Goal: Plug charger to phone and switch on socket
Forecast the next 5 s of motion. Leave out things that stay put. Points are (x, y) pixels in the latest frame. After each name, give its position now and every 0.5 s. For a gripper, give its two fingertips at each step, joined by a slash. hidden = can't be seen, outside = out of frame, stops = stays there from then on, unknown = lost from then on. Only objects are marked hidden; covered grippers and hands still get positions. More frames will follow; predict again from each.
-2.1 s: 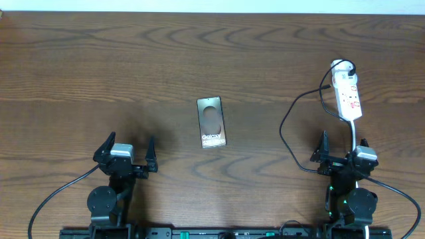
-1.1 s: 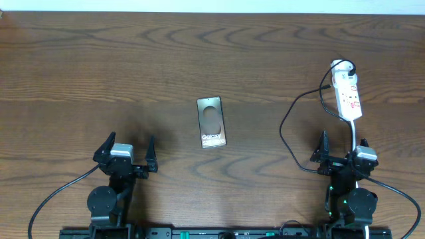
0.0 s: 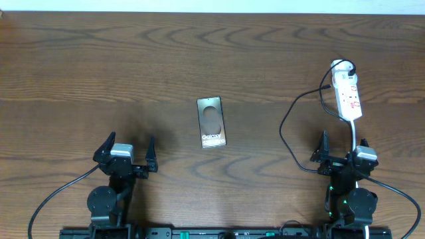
robot's left gripper: (116, 133)/(152, 138) (116, 134)/(152, 137) (116, 134)/(151, 137) (116, 131)/(152, 134) (127, 113)/(160, 118) (152, 105)/(183, 112) (171, 96)/(207, 103) (187, 93)/(221, 102) (193, 103)/(225, 105) (196, 110)/(226, 110) (198, 112)/(228, 112)

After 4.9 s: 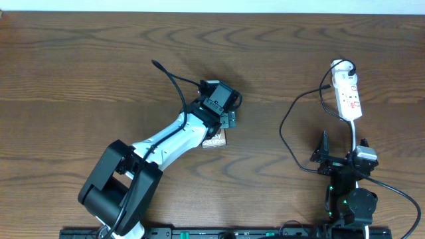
robot's left gripper: (198, 113)/(228, 112) (195, 117)/(224, 116) (197, 120)/(226, 119) (197, 121)/(226, 120) (199, 119)/(222, 119) (199, 119)/(222, 119) (198, 119)/(223, 119) (200, 119)/(222, 118) (200, 119)/(222, 118) (197, 125)/(220, 125) (196, 124)/(219, 124)

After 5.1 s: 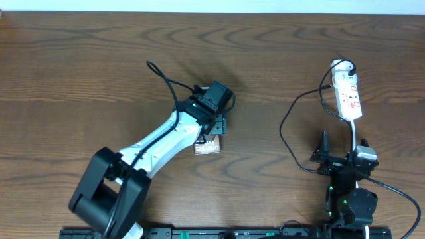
Galaxy smartphone: (206, 127) (209, 126) (208, 130) (207, 133) (205, 136) (205, 138) (205, 138) (205, 138) (205, 138) (205, 138) (205, 142)
robot's left gripper: (196, 123)/(219, 123) (198, 122)/(222, 121) (197, 124)/(221, 123) (196, 132)/(219, 132) (195, 132)/(221, 132) (193, 135)/(222, 135) (192, 137)/(221, 139) (194, 136)/(221, 137) (193, 137)/(221, 138) (196, 138)/(217, 139) (196, 140)/(217, 141)

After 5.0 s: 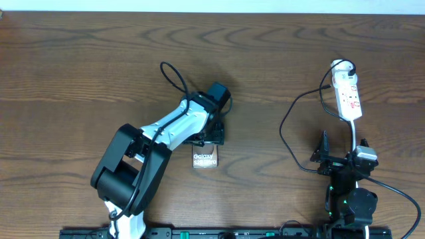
Galaxy smartphone: (205, 142) (204, 146) (203, 146) (204, 146) (208, 145) (218, 137) (218, 133) (218, 129) stops
robot's left gripper: (196, 140)/(217, 141) (195, 145)/(217, 145) (192, 146)/(213, 143) (196, 147)/(218, 143) (201, 146)/(221, 138) (211, 142)/(227, 130) (213, 136)/(225, 121) stops

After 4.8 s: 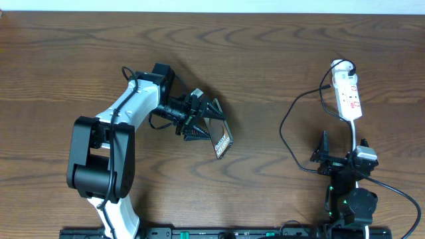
robot's right gripper: (325, 133)/(361, 140) (325, 133)/(361, 140) (325, 133)/(361, 140) (300, 137)/(326, 135) (283, 150)/(303, 144) (297, 152)/(326, 151) (301, 166)/(333, 165) (302, 149)/(334, 148) (269, 142)/(298, 135) (220, 143)/(252, 135) (212, 136)/(233, 133)

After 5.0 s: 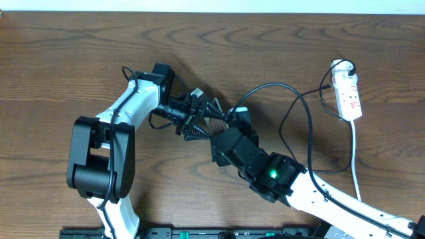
Galaxy smartphone: (218, 129) (218, 129) (228, 131) (237, 133) (249, 137) (270, 150) (269, 158) (248, 140) (232, 135) (225, 137) (222, 139)
robot's left gripper: (213, 134)/(224, 119) (213, 134)/(224, 119) (214, 132)/(223, 118) (212, 133)/(225, 115) (193, 115)/(210, 105) (159, 110)/(186, 114) (125, 155)/(158, 163) (120, 162)/(153, 166) (122, 163)/(151, 158) (143, 155)/(167, 146) (165, 150)/(186, 144)
robot's right gripper: (212, 136)/(233, 133) (216, 137)/(229, 135) (225, 139)/(225, 139) (224, 140)/(224, 140) (255, 144)/(255, 144) (283, 161)/(283, 161) (276, 165)/(276, 165) (259, 151)/(259, 151) (241, 148)/(241, 148) (231, 146)/(231, 146) (240, 150)/(240, 150)

